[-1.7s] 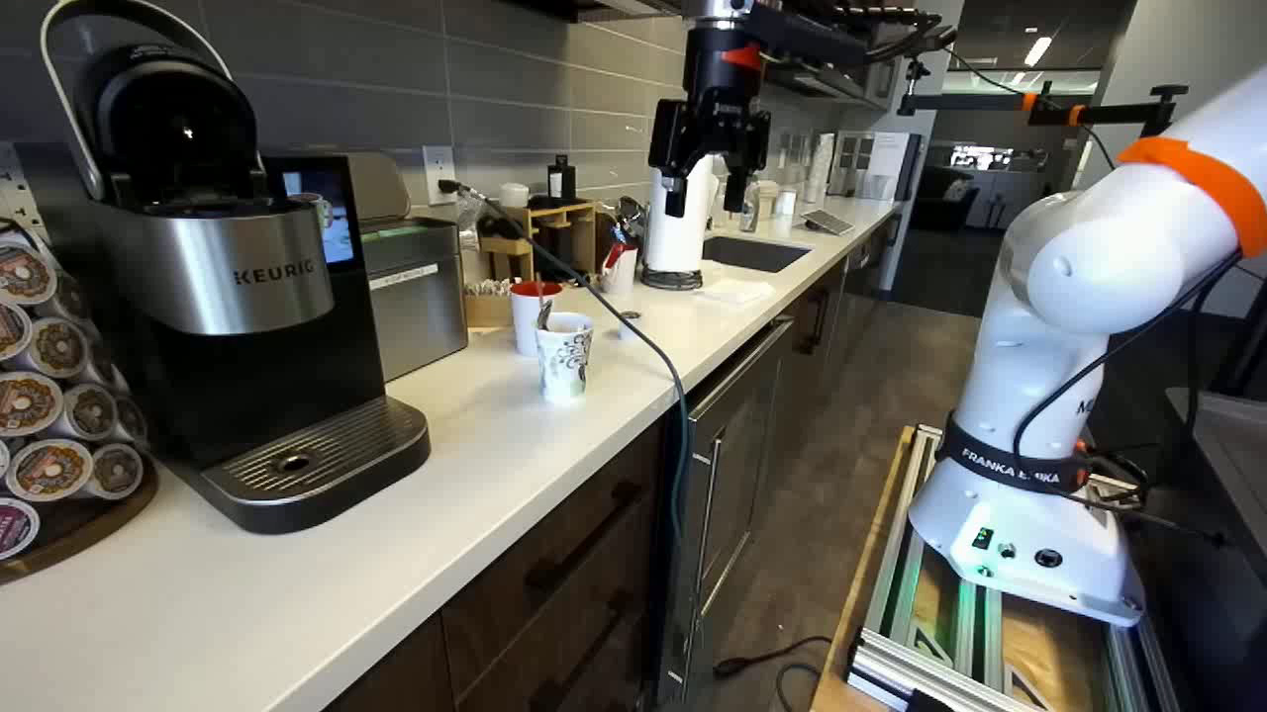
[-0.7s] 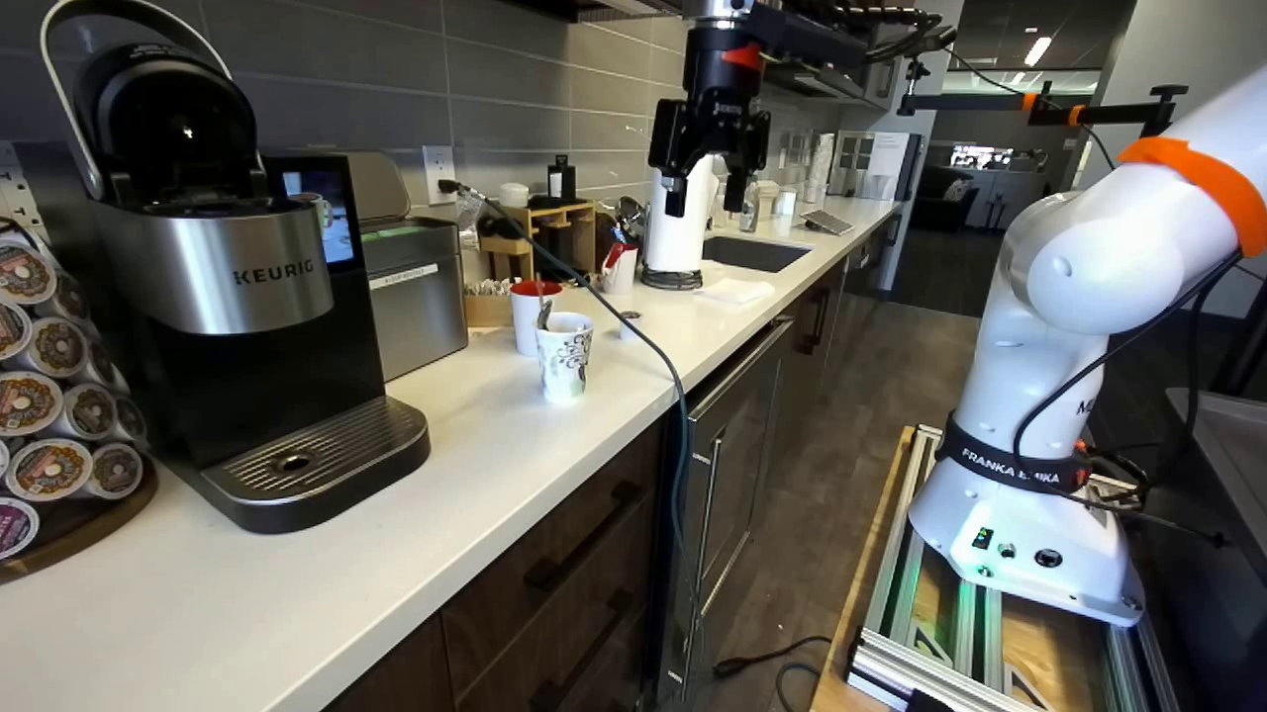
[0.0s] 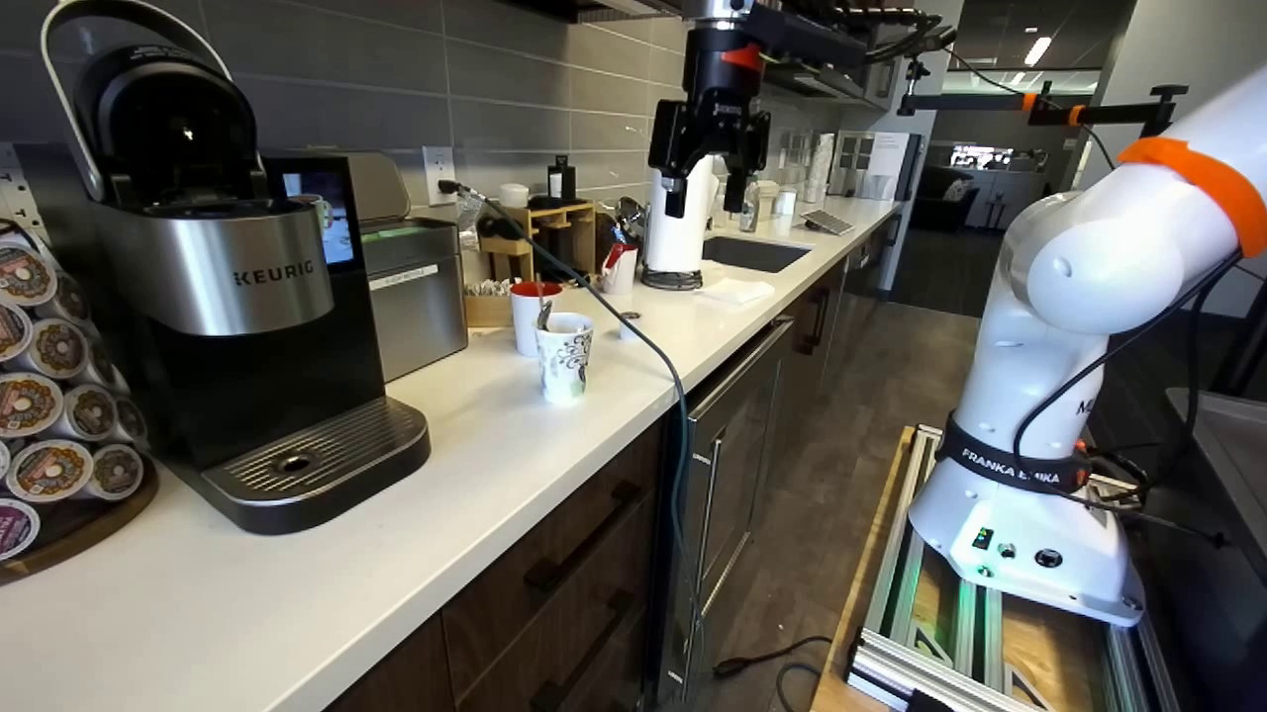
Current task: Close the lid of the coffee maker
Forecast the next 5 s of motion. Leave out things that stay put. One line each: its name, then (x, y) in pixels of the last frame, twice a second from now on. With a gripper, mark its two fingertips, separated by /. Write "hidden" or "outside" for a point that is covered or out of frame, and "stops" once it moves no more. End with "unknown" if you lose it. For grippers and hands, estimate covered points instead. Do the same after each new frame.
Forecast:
gripper: (729, 212)/(676, 217) (729, 212)/(676, 217) (722, 171)/(664, 168) (722, 76)/(654, 50) outside outside outside outside outside outside outside

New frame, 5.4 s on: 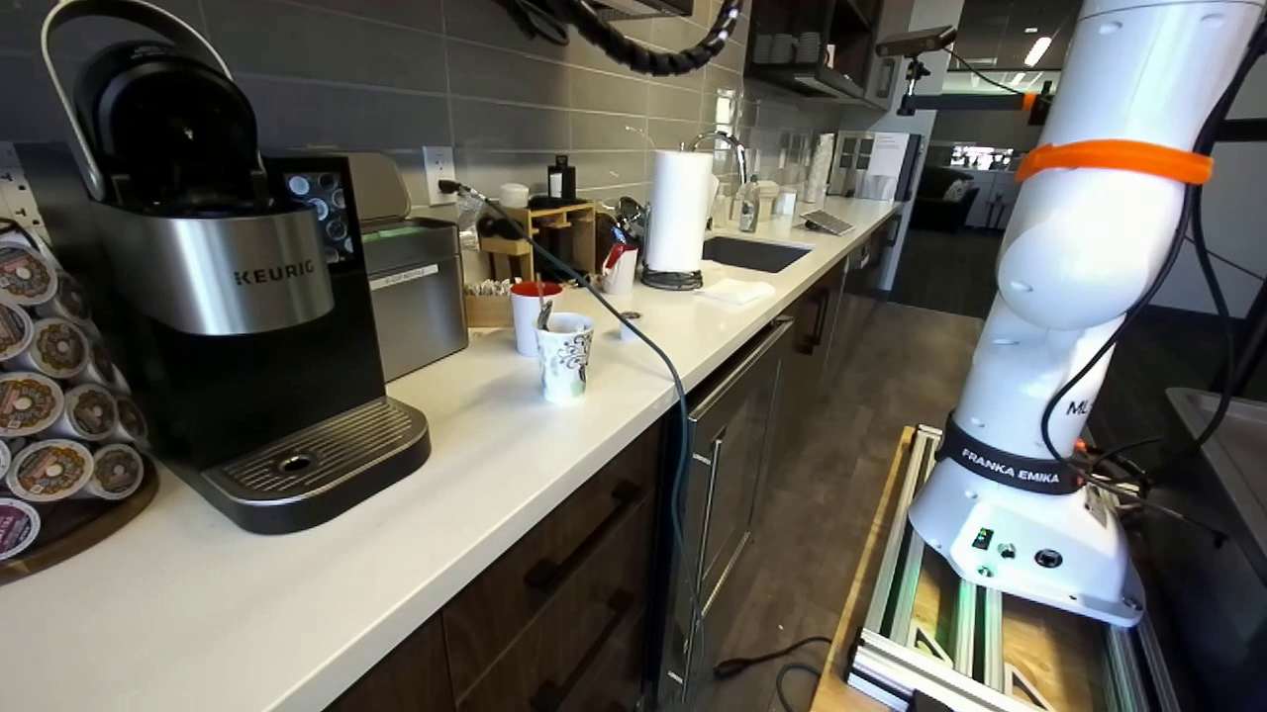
gripper: outside outside outside outside outside (240, 14)/outside (267, 22)/(157, 1) (303, 39)/(203, 22) (344, 85)/(252, 69) (348, 128)/(255, 105) (344, 144)/(249, 112)

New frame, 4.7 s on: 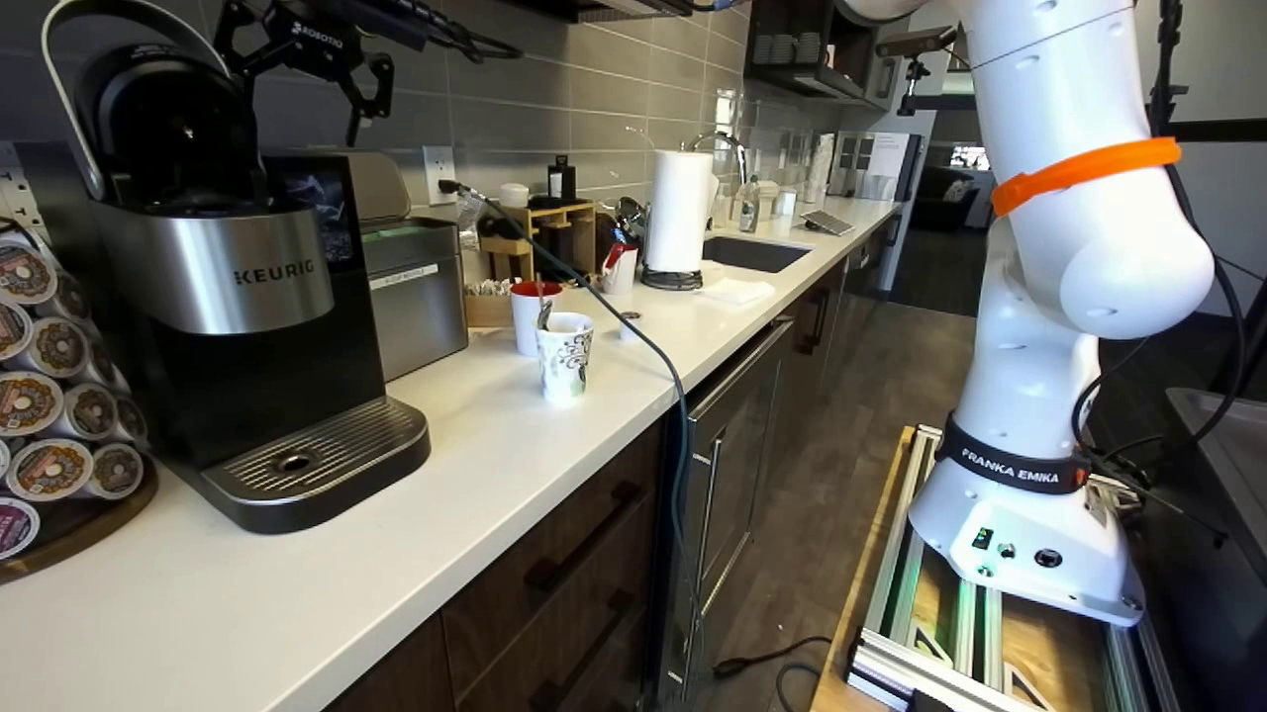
gripper: (346, 139)/(252, 112) (345, 144)/(253, 108) (330, 111)/(249, 58) (288, 76)/(210, 1) (300, 89)/(223, 12) (269, 71)/outside (230, 75)/outside (216, 88)/outside (200, 101)/(166, 13) (193, 89)/(173, 6) (185, 80)/outside

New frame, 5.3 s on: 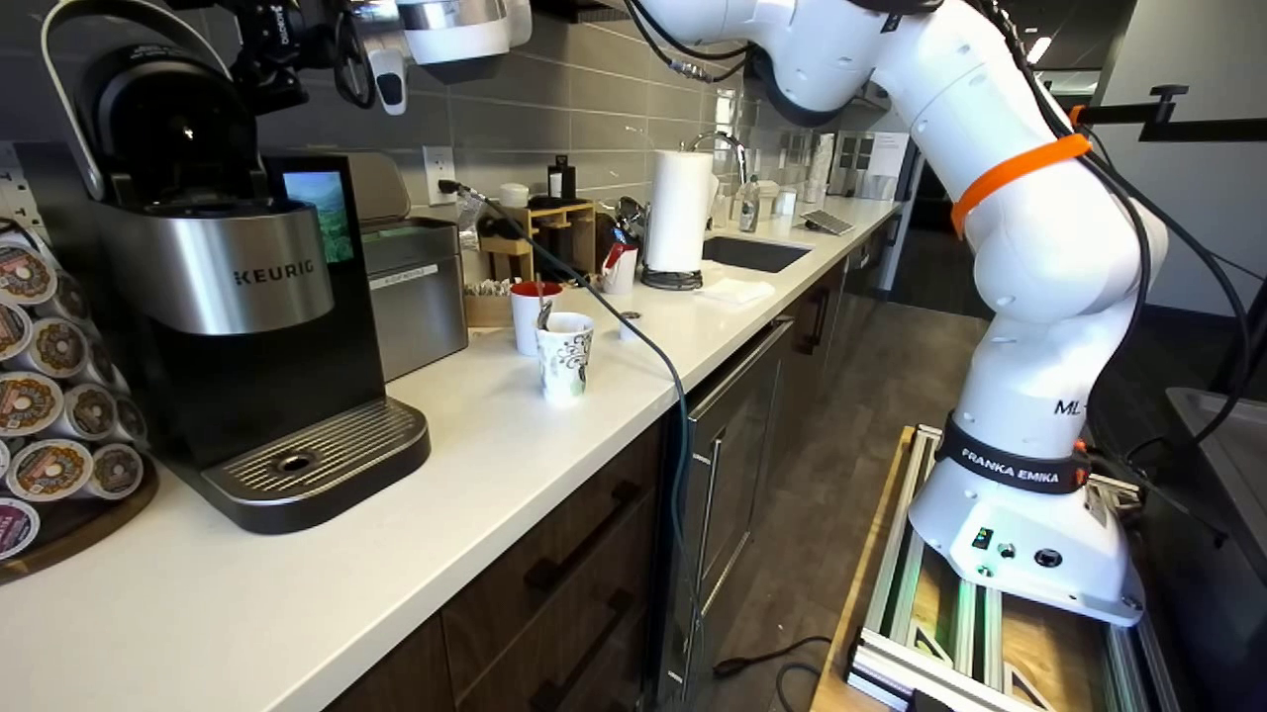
gripper: (184, 84)/(163, 1) (182, 58)/outside (202, 79)/(172, 11) (202, 90)/(182, 24) (202, 90)/(190, 22) (168, 73)/outside (180, 111)/(149, 22) (160, 110)/(126, 20) (155, 111)/(123, 24) (140, 68)/outside (163, 35)/outside

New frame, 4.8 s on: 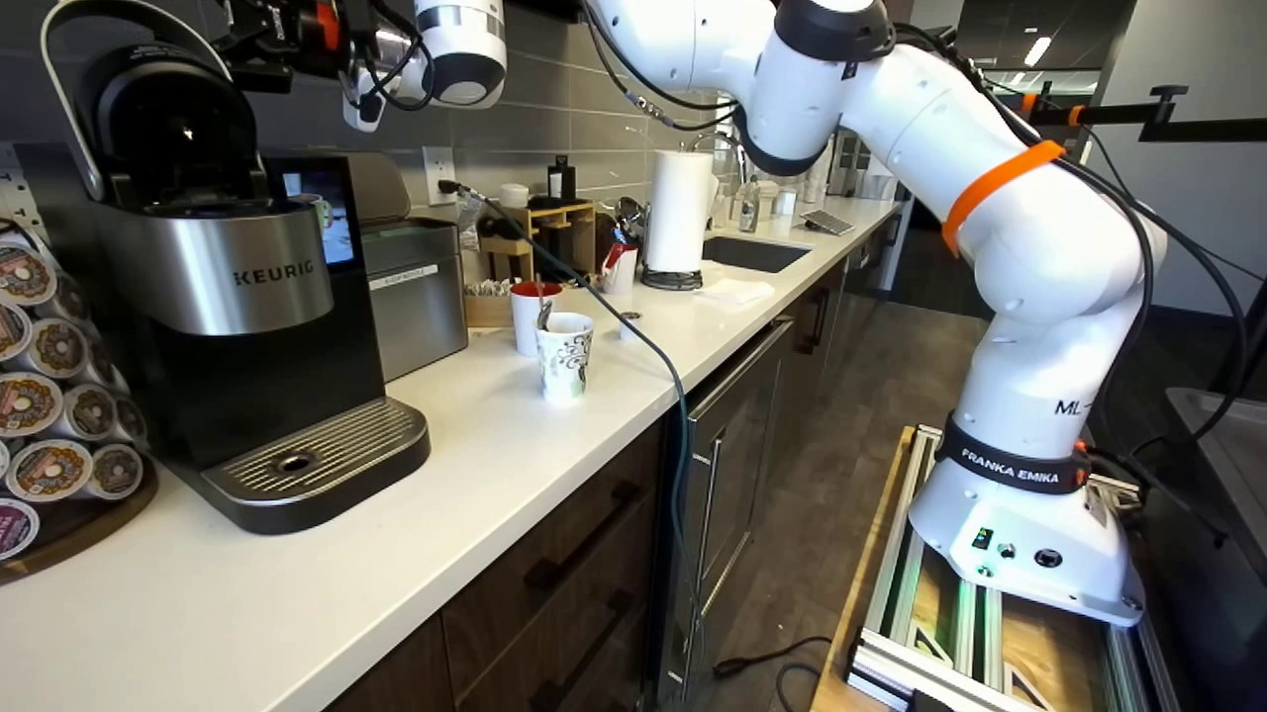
gripper: (152, 41)/outside (179, 32)/outside (155, 14)/outside (149, 39)/outside (148, 72)/outside (167, 50)/outside (197, 46)/outside (222, 69)/outside (285, 115)/(237, 41) (283, 113)/(249, 34) (211, 90)/outside

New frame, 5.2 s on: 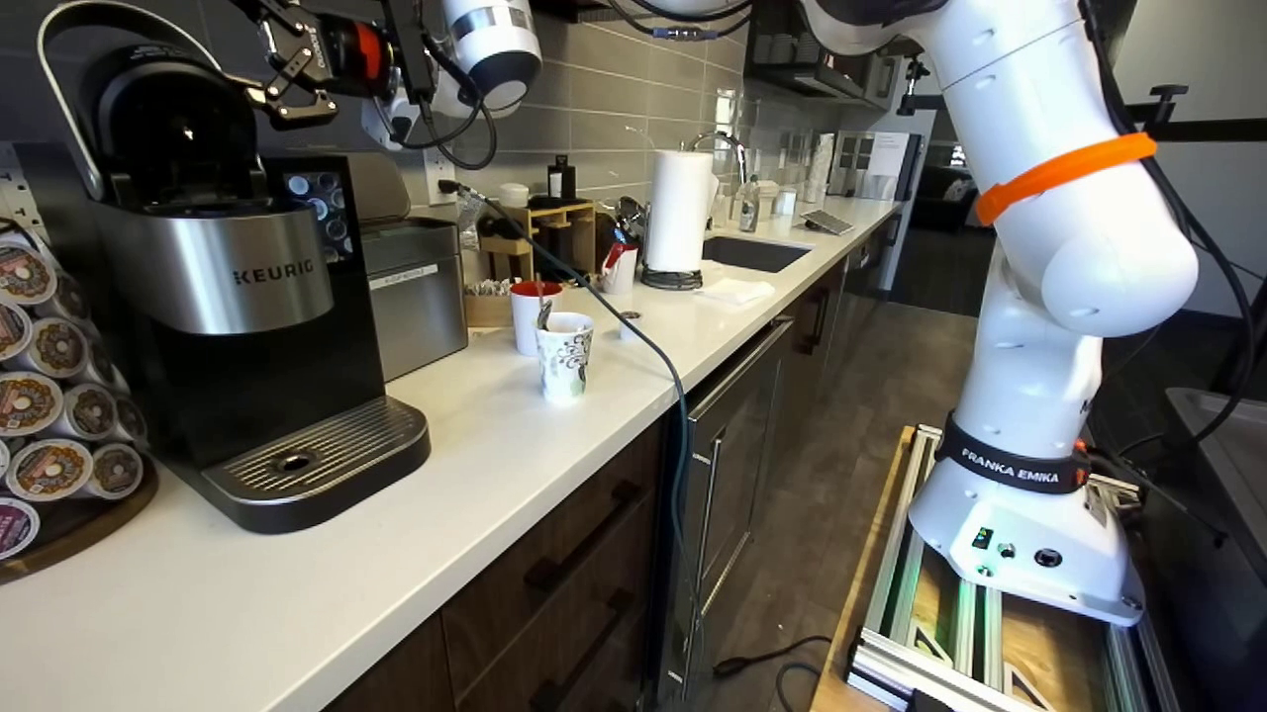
gripper: (203, 79)/outside (233, 71)/outside (251, 88)/(218, 5) (240, 74)/outside (209, 46)/outside (213, 55)/outside (213, 55)/outside (199, 58)/outside (184, 84)/outside (179, 58)/outside (220, 59)/outside

